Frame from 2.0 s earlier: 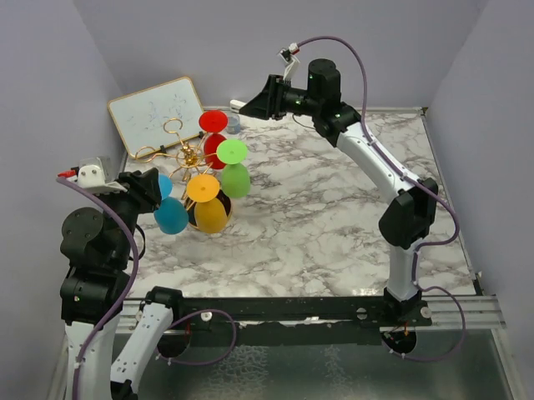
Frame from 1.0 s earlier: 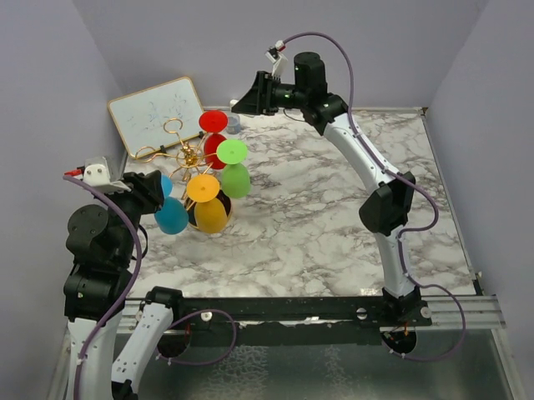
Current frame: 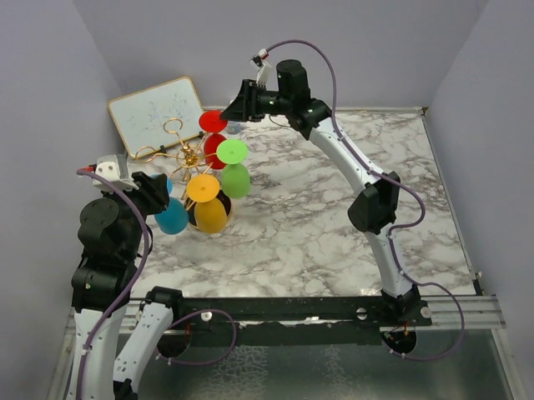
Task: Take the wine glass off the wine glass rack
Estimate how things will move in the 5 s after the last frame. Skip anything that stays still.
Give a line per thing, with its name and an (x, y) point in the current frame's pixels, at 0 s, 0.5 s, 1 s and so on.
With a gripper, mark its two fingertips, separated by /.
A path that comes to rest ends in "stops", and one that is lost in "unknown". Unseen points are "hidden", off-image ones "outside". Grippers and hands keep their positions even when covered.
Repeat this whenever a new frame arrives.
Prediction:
red wine glass: (214, 144) (215, 141) (216, 137) (216, 134) (215, 136) (214, 138) (225, 138) (240, 128) (273, 116) (319, 115) (289, 111)
robot's left gripper: (152, 176)/(165, 174) (153, 176)/(165, 174) (153, 176)/(165, 174) (154, 177)/(166, 175) (154, 178)/(167, 176) (154, 178)/(166, 176) (154, 178)/(166, 176) (152, 180)/(166, 177) (155, 170)/(173, 167) (221, 126)/(233, 126) (251, 138)/(257, 143)
robot's right gripper: (220, 118)/(226, 118) (219, 118)/(221, 118) (219, 117)/(221, 117) (217, 120)/(218, 120) (215, 125)/(215, 125) (214, 127)/(215, 127) (224, 129)/(225, 129) (235, 120)/(237, 121) (259, 93)/(261, 92) (311, 142)/(313, 140) (294, 141)/(295, 139)

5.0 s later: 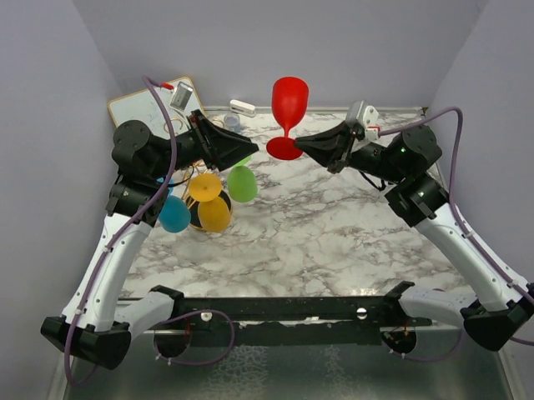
red wine glass: (289, 111) (307, 109) (301, 112) (294, 110) (282, 109) (252, 112) (221, 116) (220, 130) (247, 139) (264, 139) (267, 136)
robot's left gripper: (251, 138)/(257, 144) (260, 145)/(265, 145) (266, 155)/(270, 146) (267, 153)/(271, 142) (269, 149)/(270, 146) (267, 146)/(267, 146) (198, 138)/(198, 138) (176, 154)/(176, 154) (216, 146)/(216, 146) (220, 144)/(220, 144) (226, 141)/(226, 141)
robot's right gripper: (294, 142)/(295, 139) (305, 145)/(306, 143) (293, 150)/(295, 148) (280, 155)/(281, 153) (275, 160)/(276, 158) (282, 169)/(292, 154) (298, 166)/(308, 156) (305, 86)/(309, 83) (290, 125)/(294, 113) (294, 125)/(299, 113) (293, 125)/(296, 118)

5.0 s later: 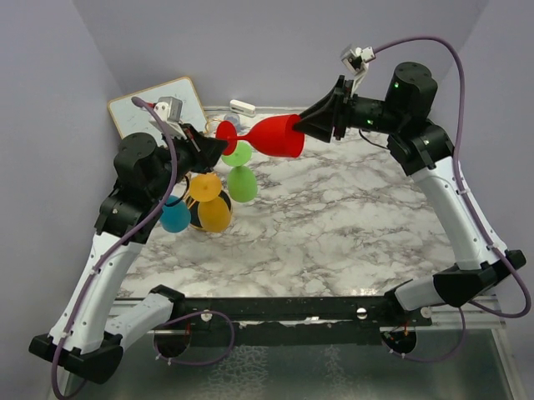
red wine glass: (267, 137) (269, 131) (283, 111) (317, 73) (351, 113) (372, 141) (374, 152) stops
robot's left gripper: (226, 141)/(226, 141) (228, 137)/(228, 138) (204, 140)/(220, 139) (195, 142)/(212, 140) (197, 142)/(214, 141) (205, 143)/(221, 142) (205, 145)/(221, 144) (202, 146)/(218, 144) (195, 153)/(211, 151) (185, 155)/(201, 153) (186, 158)/(202, 156)
robot's right gripper: (293, 125)/(296, 118) (292, 122)/(293, 120) (301, 109)/(302, 108) (334, 75)/(336, 75) (365, 117)/(366, 118) (390, 145)/(392, 146) (389, 152)/(392, 154) (387, 142)/(403, 153) (289, 140)/(307, 143) (257, 142)/(270, 145) (245, 152)/(255, 155)

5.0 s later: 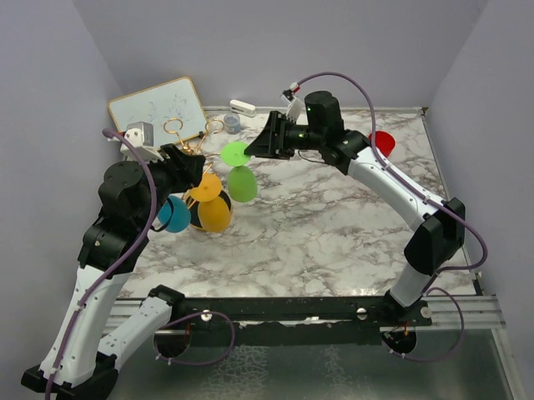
green wine glass: (240, 176) (240, 176) (238, 174) (235, 168) (229, 166) (223, 167) (236, 175) (270, 146) (284, 125) (289, 109) (294, 93)
robot's left gripper: (186, 158)/(202, 156) (188, 159)/(204, 157) (187, 161)/(203, 158) (187, 161)/(203, 158) (186, 160)/(202, 158) (185, 159)/(201, 156) (186, 156)/(202, 153) (206, 140)/(222, 138) (245, 136)/(255, 133) (262, 141)/(269, 132) (270, 142)/(275, 130)
robot's right gripper: (245, 152)/(255, 155) (243, 151)/(248, 152) (244, 152)/(245, 152) (241, 150)/(242, 150) (236, 146)/(237, 146) (229, 147)/(230, 148) (239, 159)/(240, 160) (270, 147)/(271, 146) (296, 146)/(298, 144) (299, 137)/(301, 135) (284, 146)/(286, 144)

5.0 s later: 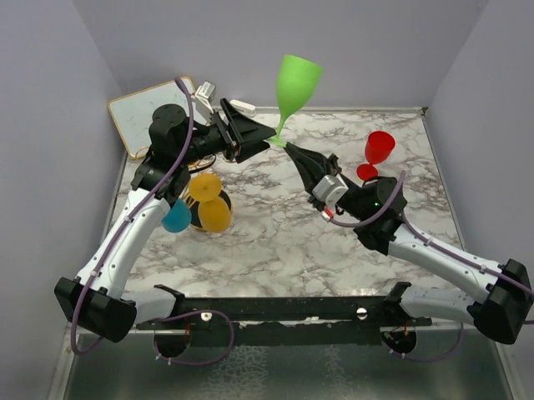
green wine glass: (294, 93) (293, 107) (276, 110) (214, 138) (233, 142) (251, 145) (256, 142) (260, 136) (290, 133) (319, 130) (341, 145)
robot's left gripper: (269, 142)/(274, 130) (273, 142)/(273, 141) (247, 128)/(247, 128) (179, 152)/(179, 152) (197, 154)/(197, 154) (213, 152)/(214, 152) (219, 148)/(219, 148) (214, 147)/(227, 147) (204, 151)/(221, 150) (199, 151)/(217, 151) (199, 153)/(217, 153)
robot's right gripper: (285, 145)/(286, 143) (276, 153)/(277, 151) (305, 162)/(324, 145) (282, 119)/(284, 118) (285, 137)/(292, 123) (291, 135)/(298, 121) (284, 134)/(289, 124) (285, 128)/(286, 127) (322, 98)/(324, 98) (346, 123)/(348, 124) (358, 142)/(360, 143)

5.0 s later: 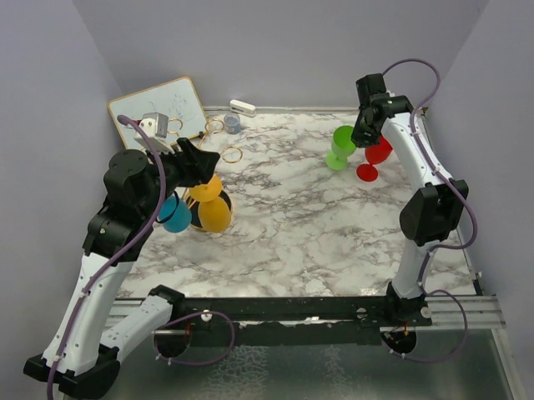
green wine glass: (342, 147) (347, 156) stops
orange wine glass: (212, 207) (212, 207) (212, 207) (212, 207) (212, 207) (210, 204) (208, 200) (212, 191) (214, 189) (212, 190) (206, 190)
robot's left gripper: (199, 153)/(217, 153) (199, 155)/(217, 154) (200, 157)/(218, 157) (193, 161)/(211, 160) (170, 167)/(188, 166) (171, 174)/(189, 172) stops
robot's right gripper: (359, 145)/(361, 146) (363, 155)/(365, 156) (355, 145)/(373, 152) (286, 144)/(302, 145) (237, 183)/(245, 181) (220, 182)/(228, 181) (211, 188)/(217, 187) (213, 189)/(214, 188) (212, 185)/(213, 185) (211, 177)/(213, 178) (205, 175)/(206, 176)

